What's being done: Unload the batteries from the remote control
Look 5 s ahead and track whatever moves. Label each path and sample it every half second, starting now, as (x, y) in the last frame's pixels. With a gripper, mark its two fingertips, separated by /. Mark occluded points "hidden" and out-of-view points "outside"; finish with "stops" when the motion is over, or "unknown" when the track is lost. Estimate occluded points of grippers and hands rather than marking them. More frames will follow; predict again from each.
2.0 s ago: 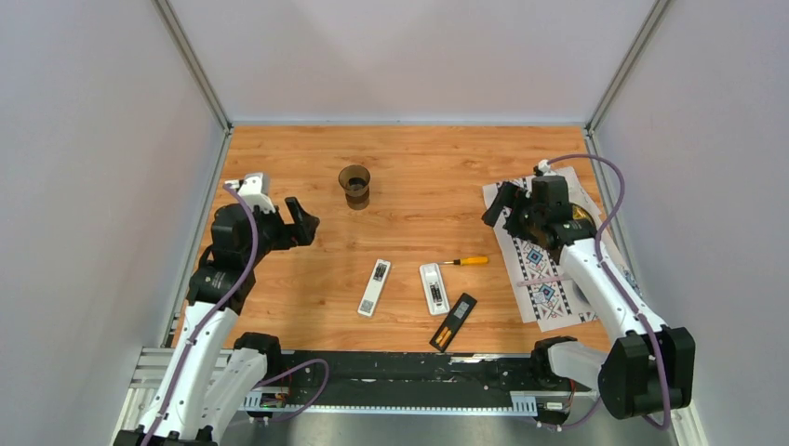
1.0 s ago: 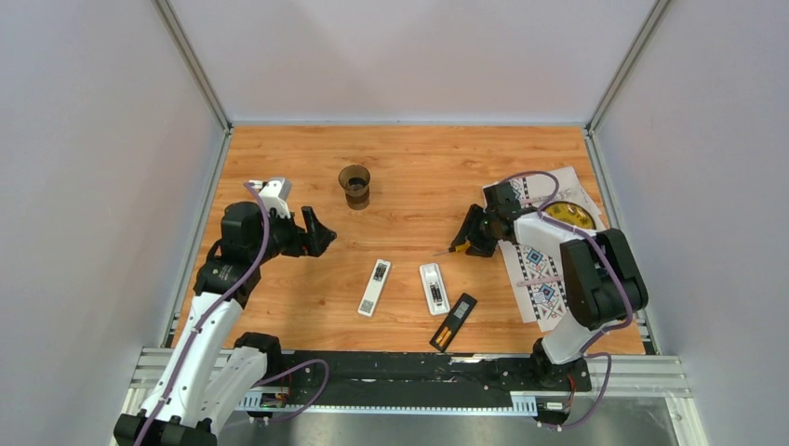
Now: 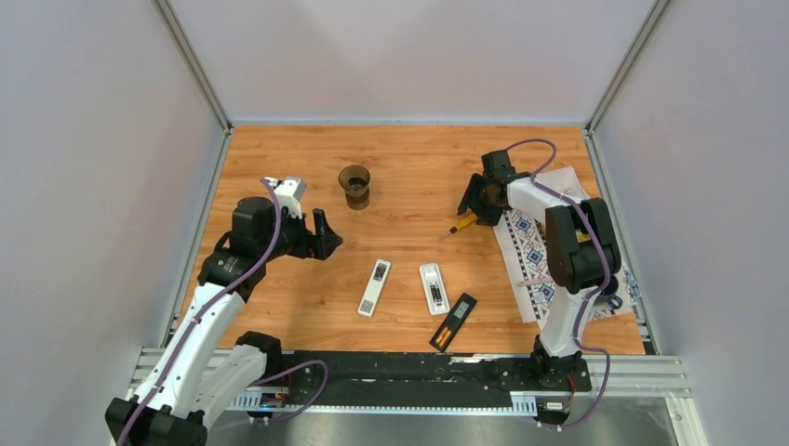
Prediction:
yellow-handled screwdriver: (460, 225) (458, 227) (456, 229) (453, 230) (435, 217) (436, 218) (435, 204) (421, 204) (407, 211) (405, 216) (408, 219)
robot's left gripper: (313, 234)/(341, 239) (316, 235)/(342, 240) (315, 236)/(340, 242) (319, 237)/(344, 243) (378, 217)/(398, 223) (412, 203)/(428, 211) (440, 224)/(450, 231) (435, 227)/(435, 227) (413, 238)/(413, 238) (413, 242)/(413, 242) (408, 241)/(411, 245)
robot's right gripper: (460, 214)/(479, 223) (452, 213)/(468, 216) (452, 221)/(458, 221) (451, 226)/(452, 226) (429, 217)/(430, 217) (432, 213)/(433, 213) (434, 194)/(435, 193) (430, 190)/(445, 186) (415, 195)/(421, 187) (405, 196)/(406, 193) (404, 195)/(404, 194)

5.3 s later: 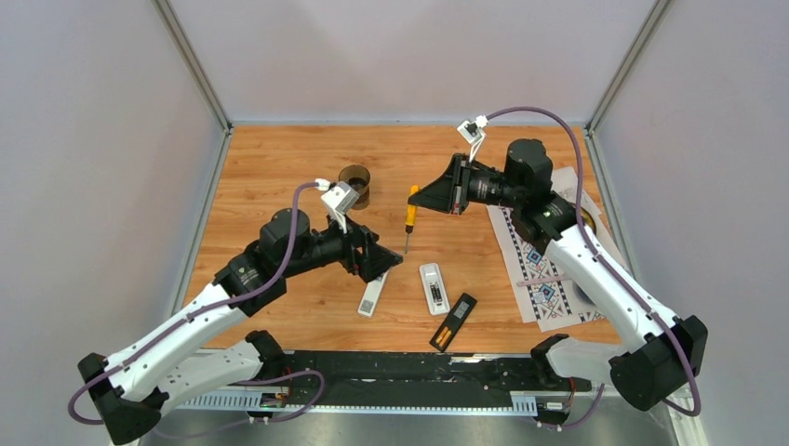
yellow-handled screwdriver: (409, 221) (422, 226) (430, 234) (439, 241) (448, 241) (459, 241) (462, 243) (450, 246) (441, 249) stops
long white remote control: (374, 287) (374, 287) (374, 287) (374, 287) (386, 293) (401, 301) (412, 305) (414, 302) (415, 299) (419, 294) (420, 294)
short white remote control: (434, 288) (434, 288) (434, 288) (434, 288) (441, 292) (450, 297) stops
robot's left gripper: (381, 237)/(402, 257) (351, 265)/(382, 275) (359, 290)/(383, 299) (366, 296)/(378, 302) (380, 296)/(390, 304) (422, 305)/(431, 314) (395, 304)/(411, 320) (384, 306)/(401, 324) (395, 312)/(402, 319) (400, 299)/(408, 307) (398, 298)/(415, 316)
robot's right gripper: (411, 198)/(412, 197) (442, 210)/(443, 210) (442, 218)/(443, 219) (440, 221)/(442, 221) (447, 220)/(449, 220) (472, 219)/(474, 220) (468, 220)/(470, 221) (452, 225)/(454, 226) (442, 226)/(444, 227) stops

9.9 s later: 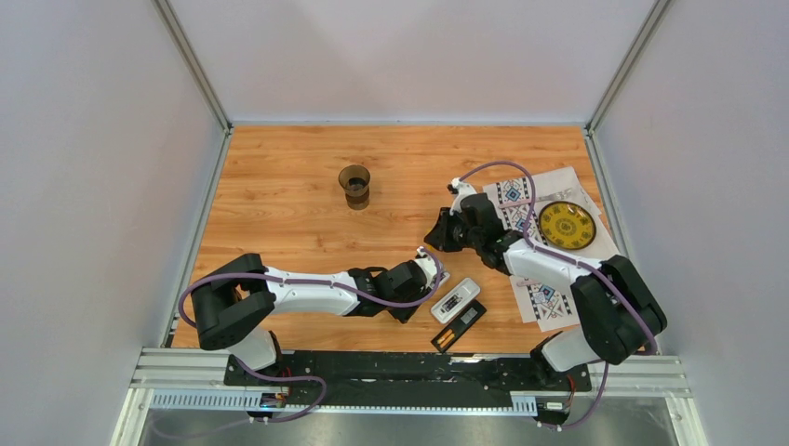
yellow-handled screwdriver: (435, 253) (438, 252) (446, 249) (457, 247) (444, 246) (436, 251) (440, 253) (446, 255) (451, 242) (445, 240) (438, 239)
long white remote control: (424, 291) (425, 290) (427, 290) (427, 290) (427, 290) (427, 290) (427, 290) (427, 290) (417, 289) (403, 288) (402, 287)
robot's left gripper: (405, 302)/(414, 312) (405, 302)/(414, 311) (407, 302)/(417, 311) (407, 302)/(416, 311) (407, 302)/(416, 311) (406, 302)/(416, 311) (406, 302)/(416, 311) (406, 302)/(416, 311) (398, 301)/(407, 310) (375, 295)/(395, 312) (370, 286)/(391, 302)
robot's right gripper: (427, 239)/(430, 239) (436, 233)/(439, 233) (445, 228)/(448, 228) (457, 229)/(460, 229) (440, 220)/(443, 220) (424, 239)/(427, 238) (435, 232)/(438, 232) (443, 227)/(446, 227) (451, 219)/(454, 219) (443, 220)/(446, 220) (436, 219)/(439, 219)

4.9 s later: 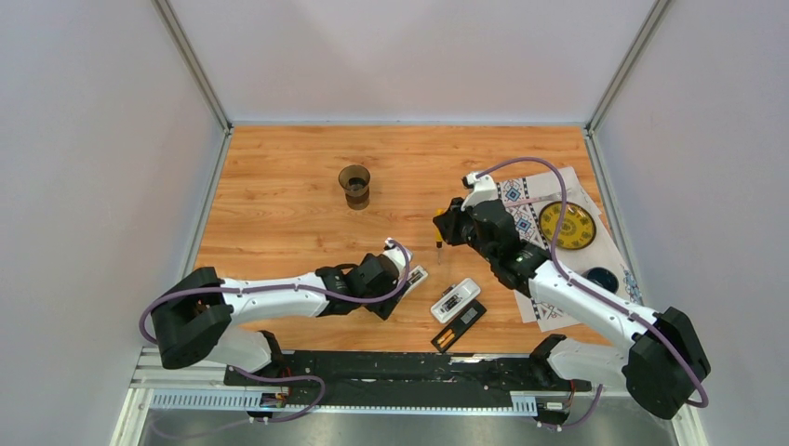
yellow-handled screwdriver: (439, 239) (432, 240) (422, 239) (412, 238) (401, 239) (397, 244) (396, 245) (396, 245) (396, 245) (400, 244) (421, 244)
robot's left gripper: (371, 286)/(392, 303) (374, 277)/(396, 294) (398, 234)/(417, 250) (422, 243)/(422, 243) (406, 241)/(406, 241) (402, 247)/(402, 247) (402, 249)/(402, 249) (402, 250)/(402, 250) (401, 249)/(401, 249) (383, 233)/(399, 259) (366, 258)/(389, 276)
robot's right gripper: (437, 219)/(440, 219) (429, 222)/(432, 221) (418, 220)/(420, 219) (413, 221)/(415, 220) (409, 211)/(423, 193) (400, 223)/(405, 206) (396, 221)/(398, 214) (395, 220)/(396, 217) (394, 224)/(395, 223) (398, 224)/(400, 223) (427, 221)/(429, 221)

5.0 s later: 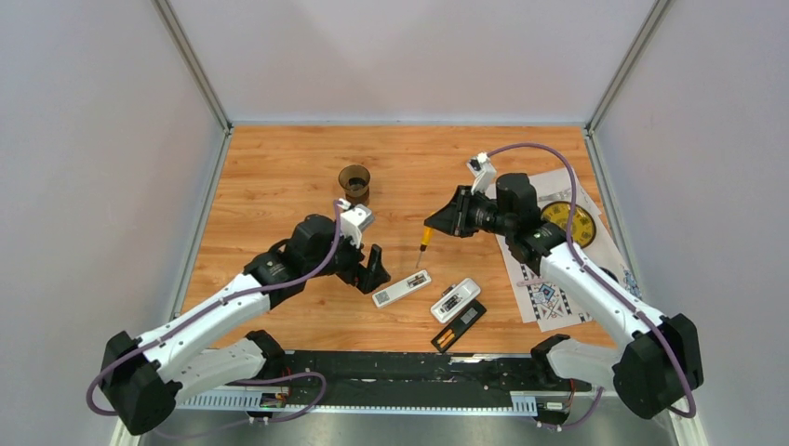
yellow-handled screwdriver: (423, 244) (431, 246) (433, 249) (431, 250) (428, 251) (425, 251) (423, 254) (422, 255) stops
robot's left gripper: (366, 258)/(389, 277) (373, 279)/(395, 301) (380, 287)/(395, 305) (388, 294)/(396, 302) (385, 301)/(394, 309) stops
robot's right gripper: (427, 221)/(430, 221) (438, 228)/(440, 228) (436, 228)/(438, 229) (434, 229)/(436, 230) (429, 235)/(432, 235) (427, 230)/(430, 230) (423, 235)/(426, 235) (421, 238)/(424, 237) (417, 238)/(420, 238) (410, 241)/(412, 240) (410, 239)/(412, 239)

